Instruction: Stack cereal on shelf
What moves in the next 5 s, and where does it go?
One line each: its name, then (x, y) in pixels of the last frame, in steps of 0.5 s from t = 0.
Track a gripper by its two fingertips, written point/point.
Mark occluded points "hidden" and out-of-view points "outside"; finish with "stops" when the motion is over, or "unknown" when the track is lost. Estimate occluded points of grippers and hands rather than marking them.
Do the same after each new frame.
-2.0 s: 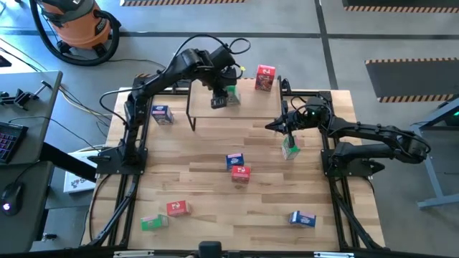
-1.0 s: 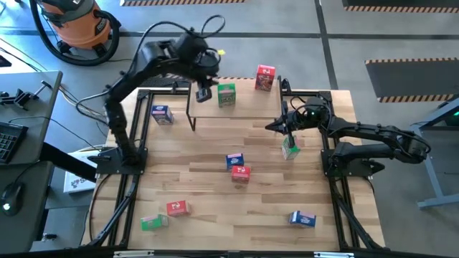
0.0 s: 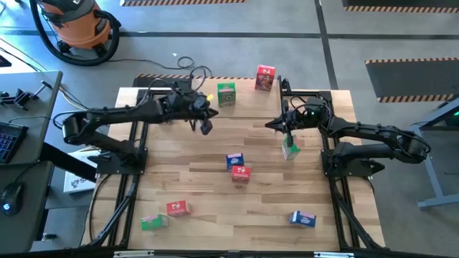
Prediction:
green cereal box: (227, 95) (227, 92) (227, 84) (227, 82) (228, 82) (230, 82) (232, 82) (232, 82) (234, 80) (235, 78) (232, 76)
robot's left gripper: (219, 113)/(219, 113) (229, 104)/(229, 104) (230, 96)/(230, 96) (221, 95)/(221, 95) (219, 85)/(219, 85) (223, 83)/(223, 83) (222, 82)/(222, 82) (228, 93)/(228, 93) (234, 90)/(234, 90) (234, 86)/(234, 86) (224, 88)/(224, 88)

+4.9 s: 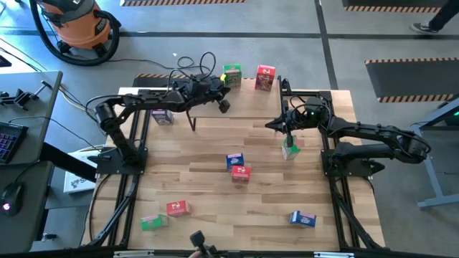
robot's left gripper: (229, 90)/(229, 90) (222, 78)/(222, 78) (221, 71)/(221, 71) (223, 69)/(223, 69) (225, 69)/(225, 69) (226, 69)/(226, 69) (226, 69)/(226, 69) (227, 69)/(227, 69) (225, 67)/(225, 67) (229, 72)/(229, 72) (225, 69)/(225, 69)
robot's right gripper: (265, 126)/(265, 126) (265, 123)/(265, 123) (269, 95)/(269, 95) (269, 88)/(269, 88) (270, 89)/(270, 89) (273, 82)/(273, 82) (274, 75)/(274, 75) (272, 77)/(272, 77) (270, 85)/(270, 85) (266, 85)/(266, 85) (265, 86)/(265, 86)

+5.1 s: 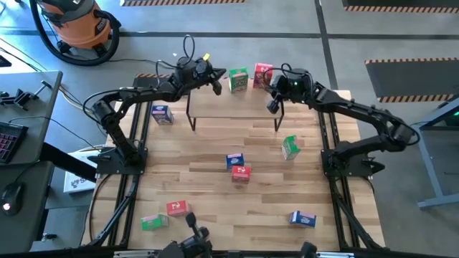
robot's left gripper: (226, 72)/(226, 72) (231, 80)/(231, 80) (243, 96)/(243, 96) (239, 90)/(239, 90) (235, 85)/(235, 85) (240, 92)/(240, 92) (243, 87)/(243, 87) (244, 83)/(244, 83) (245, 87)/(245, 87) (235, 91)/(235, 91) (216, 113)/(216, 113)
robot's right gripper: (264, 89)/(264, 89) (267, 96)/(267, 96) (266, 97)/(266, 97) (266, 97)/(266, 97) (266, 97)/(266, 97) (266, 97)/(266, 97) (265, 96)/(265, 96) (265, 88)/(265, 88) (269, 81)/(269, 81) (270, 85)/(270, 85) (261, 116)/(261, 116)

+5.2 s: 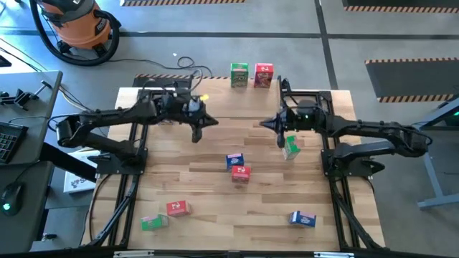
blue cereal box: (235, 162) (235, 162) (235, 162) (235, 162) (235, 162) (235, 162) (235, 162) (232, 160) (225, 149) (220, 130) (217, 110)
robot's left gripper: (219, 125)/(219, 125) (220, 141)/(220, 141) (217, 146)/(217, 146) (215, 152)/(215, 152) (216, 158)/(216, 158) (222, 162)/(222, 162) (221, 159)/(221, 160) (215, 150)/(215, 150) (210, 137)/(210, 138) (199, 122)/(199, 122) (200, 122)/(200, 122)
robot's right gripper: (260, 125)/(260, 125) (259, 146)/(259, 146) (260, 163)/(261, 156) (249, 166)/(251, 152) (244, 162)/(244, 149) (238, 165)/(236, 153) (235, 166)/(234, 154) (233, 163)/(232, 154) (225, 153)/(224, 144) (221, 118)/(221, 108) (216, 98)/(216, 89)

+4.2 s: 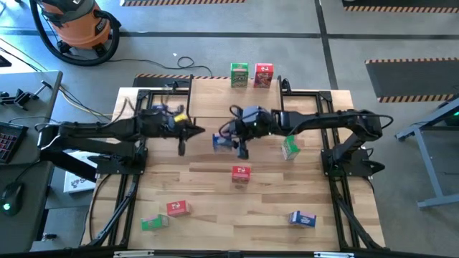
blue cereal box: (222, 143) (219, 122) (215, 101) (214, 92) (215, 90) (215, 90) (215, 90) (215, 89) (214, 85) (212, 81) (211, 79)
robot's left gripper: (205, 129)/(205, 129) (199, 122)/(199, 122) (201, 123)/(201, 123) (204, 122)/(204, 122) (206, 120)/(206, 120) (212, 112)/(212, 112) (217, 104)/(217, 104) (217, 101)/(217, 101) (218, 95)/(218, 95) (216, 93)/(216, 93) (213, 90)/(213, 90)
robot's right gripper: (222, 142)/(221, 133) (221, 105)/(221, 96) (214, 94)/(213, 85) (213, 89)/(213, 81) (213, 88)/(213, 78) (220, 77)/(221, 66) (225, 99)/(225, 98) (240, 111)/(240, 111) (249, 117)/(249, 117) stops

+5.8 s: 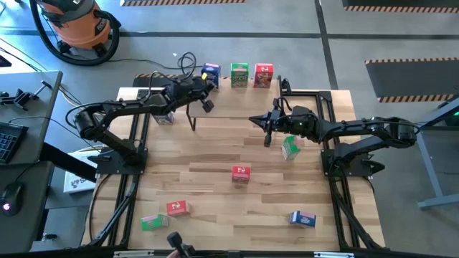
robot's left gripper: (213, 86)/(213, 86) (214, 87)/(214, 87) (215, 85)/(215, 85) (219, 85)/(219, 85) (215, 86)/(215, 86) (216, 106)/(216, 106) (218, 110)/(218, 110) stops
robot's right gripper: (249, 119)/(249, 119) (249, 119)/(249, 119) (249, 119)/(249, 119) (249, 119)/(249, 119) (249, 120)/(249, 120) (264, 131)/(264, 131) (290, 147)/(298, 143) (287, 144)/(298, 139) (281, 146)/(293, 141) stops

